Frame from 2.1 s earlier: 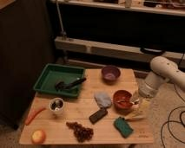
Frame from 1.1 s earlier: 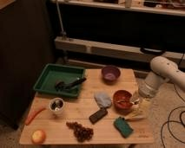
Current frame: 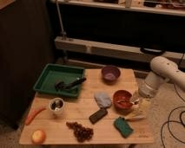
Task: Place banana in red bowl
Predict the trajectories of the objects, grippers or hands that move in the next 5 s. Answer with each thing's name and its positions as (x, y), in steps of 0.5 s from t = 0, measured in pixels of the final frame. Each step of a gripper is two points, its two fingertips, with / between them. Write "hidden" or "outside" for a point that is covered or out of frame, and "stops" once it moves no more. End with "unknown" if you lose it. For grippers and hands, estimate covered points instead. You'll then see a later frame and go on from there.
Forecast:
red bowl: (123, 100) (123, 100) (123, 100) (123, 100) (123, 100) (123, 100) (123, 100) (123, 100) (123, 99) (121, 98) (119, 97)
metal spoon: (128, 102) (128, 102) (128, 102) (128, 102) (128, 102) (128, 102) (128, 101) (127, 101) (127, 100) (125, 100) (124, 99)
robot's right gripper: (137, 113)/(130, 101) (137, 114)/(130, 101) (137, 124)/(131, 109) (137, 126)/(131, 110) (138, 124)/(132, 109) (139, 122)/(133, 108) (138, 122)/(132, 108) (136, 122)/(131, 108) (135, 122)/(130, 109) (133, 121)/(129, 112) (130, 117)/(130, 116)

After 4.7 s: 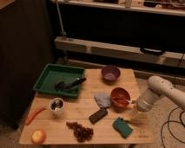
yellow banana: (134, 120) (133, 118) (132, 117) (130, 112) (130, 100) (130, 86) (128, 84) (124, 90) (121, 93) stops
robot's right gripper: (132, 119)/(129, 114) (130, 117)/(129, 116) (130, 114)/(129, 113) (129, 111)/(129, 110) (128, 99)/(127, 97) (130, 84)/(129, 82) (127, 82)/(127, 81) (120, 89)/(120, 88) (118, 91)/(118, 90) (119, 91)/(118, 90) (119, 93)/(117, 90)

